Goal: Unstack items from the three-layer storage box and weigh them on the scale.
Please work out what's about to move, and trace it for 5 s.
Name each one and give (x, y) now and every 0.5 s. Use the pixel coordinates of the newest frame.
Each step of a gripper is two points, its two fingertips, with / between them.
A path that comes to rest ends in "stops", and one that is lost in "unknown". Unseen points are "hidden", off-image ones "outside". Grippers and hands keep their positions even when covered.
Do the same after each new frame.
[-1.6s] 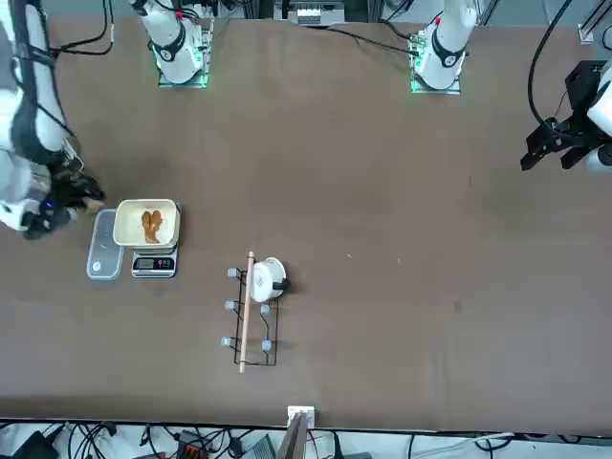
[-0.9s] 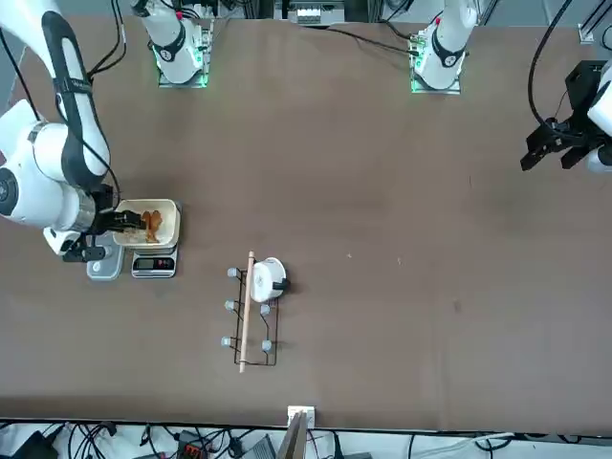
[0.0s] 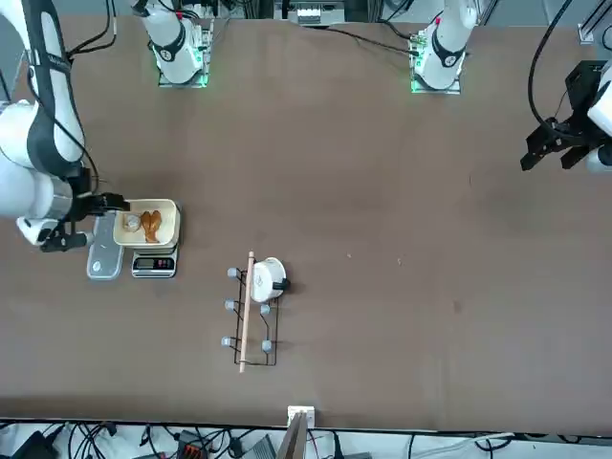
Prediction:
dark drawer with orange handle: (56, 174) (56, 174) (56, 174) (56, 174) (55, 172) (52, 166) (49, 161) (45, 155) (43, 150) stops
left gripper: (130, 205)/(127, 210) (110, 200)/(106, 205) (93, 199)/(88, 203) (84, 198)/(79, 201) (75, 193)/(70, 196) (69, 186)/(64, 189) (66, 182)/(61, 185) (62, 177)/(57, 180) (59, 172)/(54, 175) (56, 169)/(51, 172) (55, 168)/(51, 171)

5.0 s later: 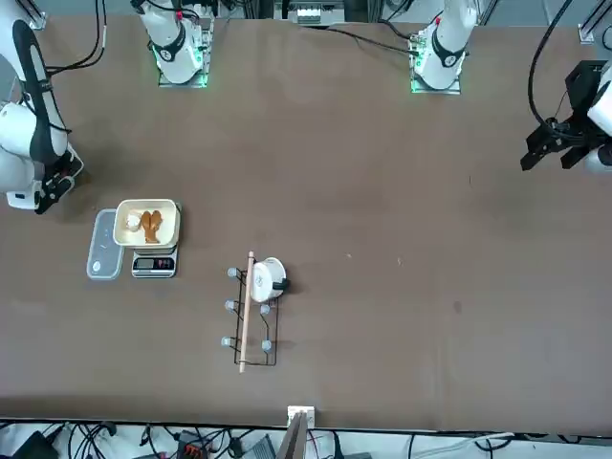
left gripper: (55, 168)/(51, 171) (64, 173)/(58, 178) (72, 180)/(63, 186) stops

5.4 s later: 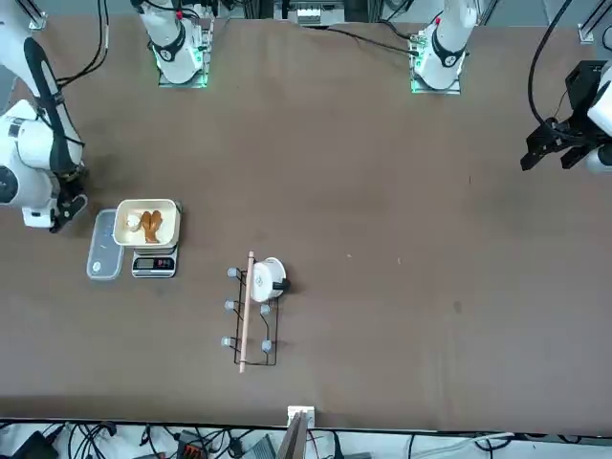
oblong golden bread piece: hidden (74, 188) (75, 191) (75, 193) (75, 193) (75, 193) (75, 193) (75, 193) hidden (75, 192) (106, 194)
dark drawer with orange handle: (59, 167) (66, 179) (68, 183) stops
left gripper: (76, 188)/(71, 191) (82, 200)/(77, 203) (83, 204)/(78, 207) (88, 204)/(76, 210) (81, 186)/(70, 204) (81, 186)/(70, 203) (80, 186)/(71, 201) (79, 186)/(71, 200) (77, 186)/(70, 198) (82, 187)/(76, 198) (111, 194)/(105, 200)

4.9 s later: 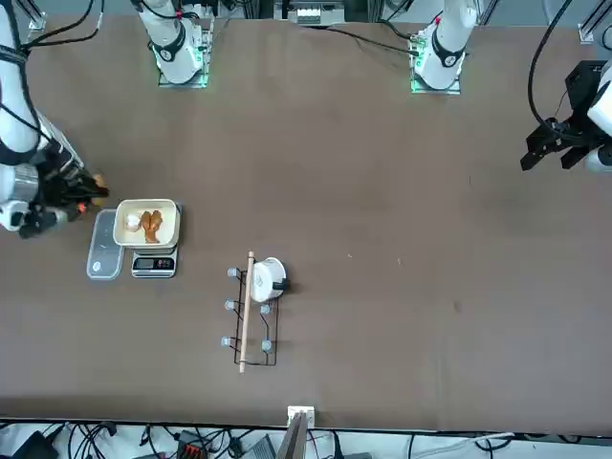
oblong golden bread piece: (98, 189) (128, 206) (157, 223) (170, 221) stops
dark drawer with orange handle: (69, 185) (69, 185) (69, 185) (69, 185) (69, 185) (67, 181) (63, 173) (58, 166) (55, 160) stops
left gripper: (109, 191)/(103, 197) (115, 201)/(110, 207) (122, 211)/(117, 217) (87, 198)/(80, 208) (90, 199)/(84, 205) (83, 200)/(78, 203) (78, 193)/(74, 196) (74, 187)/(69, 190) (70, 182)/(66, 184) stops

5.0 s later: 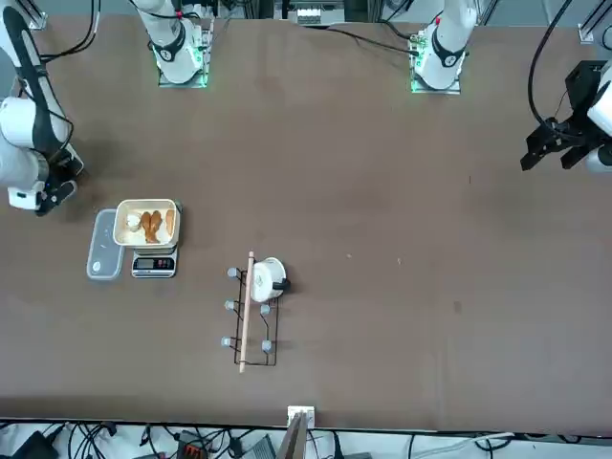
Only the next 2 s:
left gripper: (69, 177)/(64, 180) (78, 188)/(75, 193) (77, 193)/(76, 198) (73, 196)/(72, 202) (67, 197)/(65, 204)

